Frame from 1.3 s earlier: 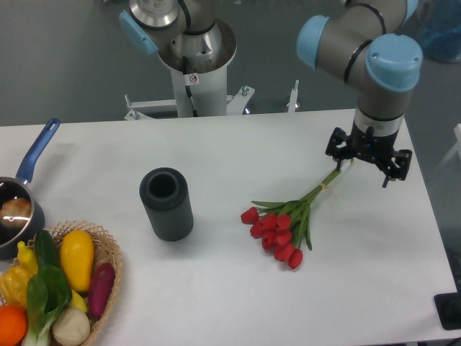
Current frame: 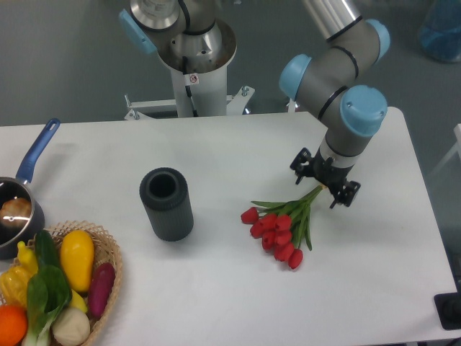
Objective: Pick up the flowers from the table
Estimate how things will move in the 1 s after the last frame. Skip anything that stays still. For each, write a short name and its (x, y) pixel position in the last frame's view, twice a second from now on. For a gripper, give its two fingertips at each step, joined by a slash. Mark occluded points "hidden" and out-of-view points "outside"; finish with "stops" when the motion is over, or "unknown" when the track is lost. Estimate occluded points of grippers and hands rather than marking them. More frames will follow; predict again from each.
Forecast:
robot gripper: (297, 183)/(332, 208) (272, 195)/(306, 218) (290, 202)/(303, 209)

